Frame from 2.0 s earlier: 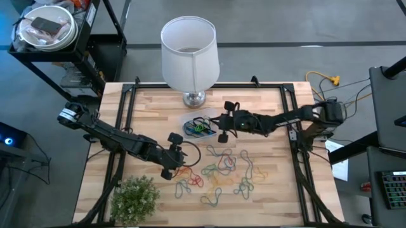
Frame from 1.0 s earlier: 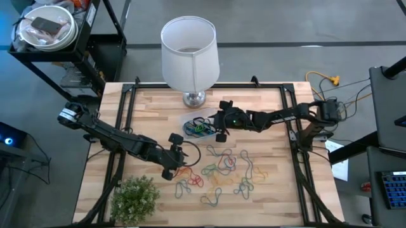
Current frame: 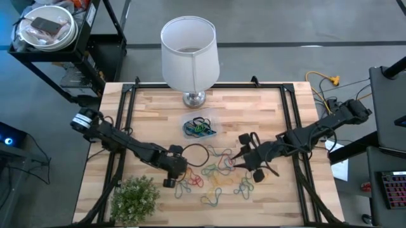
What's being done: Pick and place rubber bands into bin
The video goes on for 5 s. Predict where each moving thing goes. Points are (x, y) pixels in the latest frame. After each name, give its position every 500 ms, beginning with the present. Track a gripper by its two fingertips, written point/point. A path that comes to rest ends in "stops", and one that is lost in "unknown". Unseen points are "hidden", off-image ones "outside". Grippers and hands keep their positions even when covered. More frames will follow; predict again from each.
red rubber band: (182, 172) (182, 172) (182, 172) (182, 172) (183, 170) (187, 158) hidden hidden hidden hidden (198, 127)
robot's left gripper: (184, 168)/(183, 174) (185, 170)/(184, 175) (183, 169)/(182, 173) (182, 167)/(182, 167) (185, 161)/(185, 161) (189, 149)/(189, 149) (197, 139)/(197, 139) (200, 120)/(200, 120) (198, 119)/(198, 119) (199, 119)/(199, 123) (194, 130)/(195, 135)
robot's right gripper: (233, 165)/(231, 160) (233, 165)/(232, 160) (233, 164)/(232, 161) (233, 164)/(232, 161) (233, 164)/(232, 161) (233, 164)/(232, 161) (233, 164)/(232, 161) (233, 164)/(232, 161) (233, 164)/(232, 161) (234, 164)/(233, 161) (242, 162)/(242, 160)

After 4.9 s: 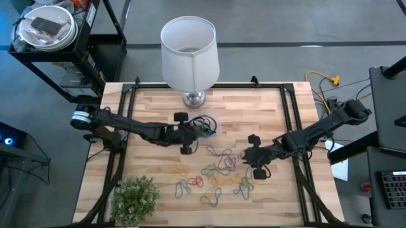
red rubber band: (226, 162) (226, 162) (226, 162) (226, 162) (226, 162) (226, 162) (228, 162) (233, 159) (238, 156) (236, 147) (226, 131)
blue rubber band: (226, 167) (226, 167) (226, 167) (226, 167) (226, 167) (226, 167) (227, 166) (233, 163) (235, 162) (230, 167) (230, 167)
robot's left gripper: (194, 128)/(195, 133) (191, 136)/(191, 141) stops
robot's right gripper: (243, 163)/(242, 160) (238, 165)/(237, 162) (234, 166)/(233, 163) (234, 167)/(234, 164) (234, 164)/(233, 162) (233, 163)/(233, 162) (233, 162)/(233, 161) (231, 158)/(231, 158) (235, 159)/(235, 159) (231, 147)/(231, 147) (222, 124)/(222, 124)

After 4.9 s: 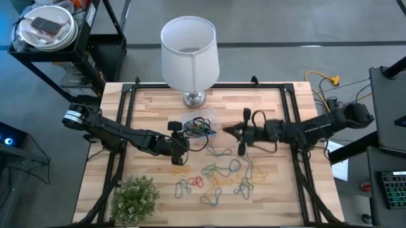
red rubber band: (228, 132) (217, 128) (205, 124) (198, 122) stops
robot's left gripper: (189, 138)/(189, 143) (189, 138)/(189, 143) (187, 138)/(188, 143) (188, 138)/(188, 143) (188, 138)/(188, 143) (188, 139)/(188, 144) (184, 152)/(184, 157) (187, 161)/(185, 166) (188, 166)/(187, 170) (189, 169)/(187, 174) (188, 169)/(186, 173)
robot's right gripper: (222, 129)/(222, 129) (213, 118)/(213, 118) (196, 117)/(196, 117) (198, 118)/(198, 118) (202, 126)/(202, 126) (202, 131)/(202, 126) (220, 158)/(218, 154) (236, 183)/(234, 180) (242, 188)/(239, 186) stops

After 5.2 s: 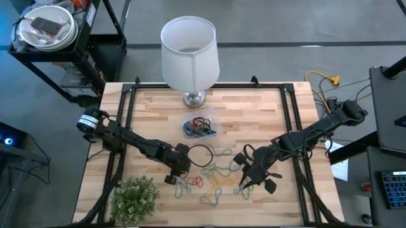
yellow rubber band: hidden hidden (181, 169) (186, 165) (196, 150) (201, 137) hidden hidden hidden (201, 123) (201, 123)
robot's left gripper: (187, 168)/(186, 172) (187, 168)/(185, 172) (187, 171)/(187, 171) (194, 159)/(194, 159) (200, 147)/(200, 147) (200, 123)/(200, 123) (201, 119)/(201, 119) (201, 117)/(202, 121) (201, 120)/(202, 125) (202, 138)/(201, 144) (193, 158)/(192, 165)
robot's right gripper: (242, 188)/(240, 186) (242, 189)/(240, 186) (242, 189)/(240, 186) (242, 189)/(240, 186) (242, 189)/(240, 186) (242, 189)/(240, 186) (242, 188)/(240, 186) (242, 188)/(240, 186) (239, 182)/(237, 180) (238, 173)/(236, 171) (234, 165)/(233, 163)

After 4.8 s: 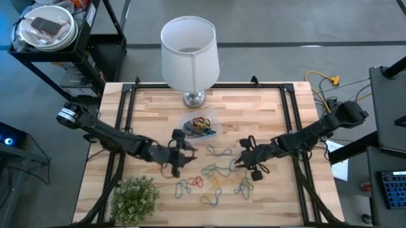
blue rubber band: (230, 167) (230, 167) (230, 167) (230, 167) (230, 167) (230, 166) (230, 166) (227, 164) (223, 161) (214, 148) (210, 134)
robot's left gripper: (197, 150)/(197, 156) (190, 163)/(189, 169) stops
robot's right gripper: (235, 166)/(235, 164) (230, 163)/(230, 161) (231, 164)/(230, 162) (231, 162)/(231, 159) (231, 160)/(230, 157) (231, 159)/(230, 157) (231, 159)/(230, 157) (231, 158)/(231, 158) (224, 156)/(224, 156) (211, 139)/(211, 139) (205, 118)/(205, 118)

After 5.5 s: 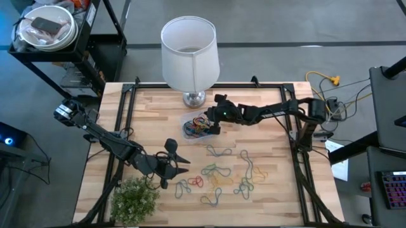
red rubber band: (195, 182) (195, 182) (195, 182) (195, 182) (195, 182) (195, 182) (195, 182) (195, 182) (196, 180) (196, 172) (198, 153)
robot's left gripper: (190, 162)/(188, 169) (190, 163)/(188, 169) (188, 162)/(187, 169) (188, 162)/(187, 169) (187, 164)/(185, 171) (192, 171)/(190, 177) (200, 172)/(198, 178) (200, 173)/(198, 178) (198, 176)/(198, 176) (202, 167)/(202, 167) (203, 150)/(203, 150)
robot's right gripper: (204, 113)/(204, 113) (204, 117)/(205, 114) (210, 129)/(209, 123) (233, 152)/(233, 147) (238, 168)/(237, 163) stops

